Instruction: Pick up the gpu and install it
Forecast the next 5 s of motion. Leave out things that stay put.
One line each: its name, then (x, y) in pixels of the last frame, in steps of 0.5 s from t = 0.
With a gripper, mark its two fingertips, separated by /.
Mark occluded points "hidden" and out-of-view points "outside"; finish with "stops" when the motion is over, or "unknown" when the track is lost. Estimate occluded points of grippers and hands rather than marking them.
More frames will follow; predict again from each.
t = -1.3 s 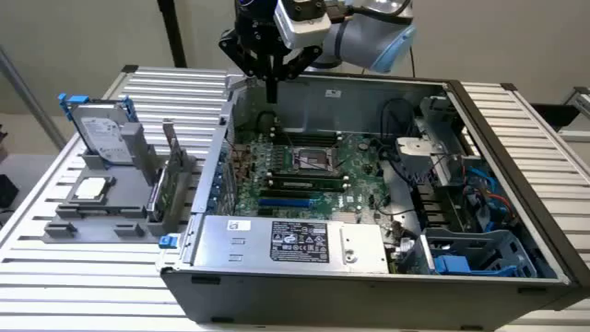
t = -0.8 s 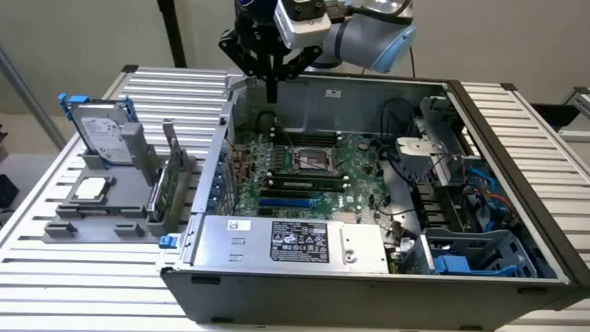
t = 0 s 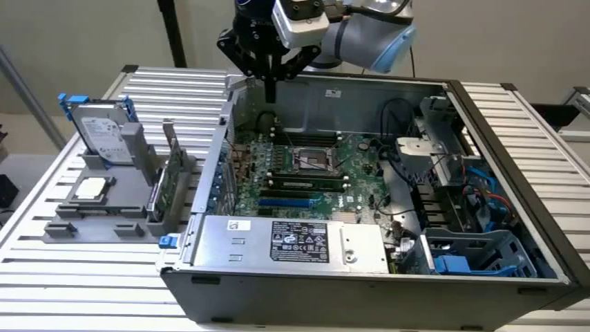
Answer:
gripper: (272, 101)/(272, 101) (259, 105)/(259, 105) (243, 110)/(243, 110) (226, 113)/(226, 113) (208, 114)/(208, 114) (191, 115)/(191, 115) (175, 118)/(175, 118) (159, 122)/(159, 122) (145, 126)/(145, 126) (139, 126)/(139, 126) (139, 126)/(139, 126)

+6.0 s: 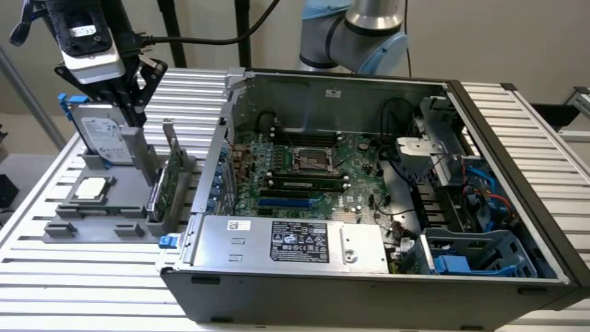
gripper: (166, 120)/(105, 117) (166, 120)/(105, 117) (166, 121)/(106, 119) (168, 127)/(108, 124) (169, 132)/(110, 129) (170, 136)/(113, 134) (172, 141)/(115, 138) (173, 146)/(117, 143) (175, 150)/(119, 147) (176, 155)/(121, 152) (177, 159)/(123, 156)

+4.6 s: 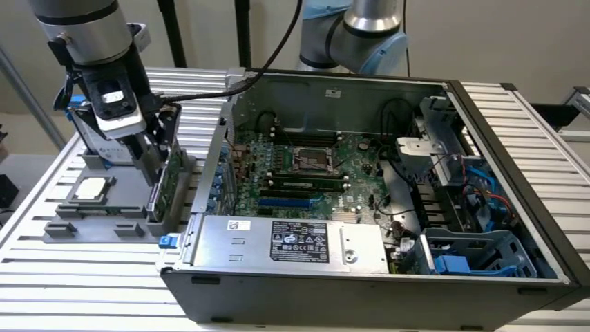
gripper: (176, 155)/(122, 153) (178, 160)/(124, 157) (179, 163)/(126, 161) (180, 167)/(128, 164) (182, 170)/(130, 168) (183, 172)/(133, 170) (185, 175)/(135, 173) (185, 176)/(136, 174) (186, 177)/(136, 175) (186, 177)/(137, 175) (164, 181)/(164, 181)

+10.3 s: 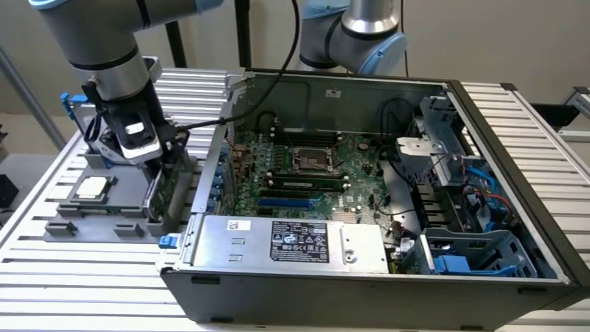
green graphics card: (163, 179) (161, 175) (158, 169) (155, 162) (151, 152) (148, 143) (146, 133) (150, 124) (159, 113) (171, 102) (184, 98)
gripper: (163, 177)/(163, 177) (162, 174)/(162, 174) (160, 168)/(160, 168) (157, 161)/(157, 161) (153, 151)/(153, 151) (148, 137)/(148, 137) (146, 126)/(146, 126) (149, 113)/(149, 113) (159, 101)/(159, 101) (171, 88)/(171, 88) (186, 81)/(186, 81)

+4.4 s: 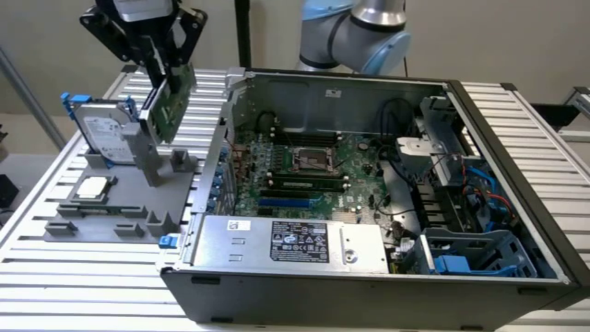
green graphics card: (168, 103) (182, 99) (196, 98) (213, 100) (229, 102) (246, 104) (265, 110) (284, 115) (299, 121) (309, 128) (316, 133)
gripper: (169, 91)/(169, 91) (182, 82)/(182, 82) (199, 82)/(199, 82) (216, 83)/(216, 83) (235, 84)/(235, 84) (253, 89)/(253, 89) (271, 95)/(271, 95) (288, 101)/(288, 101) (300, 108)/(300, 108) (309, 114)/(309, 114) (319, 120)/(319, 120)

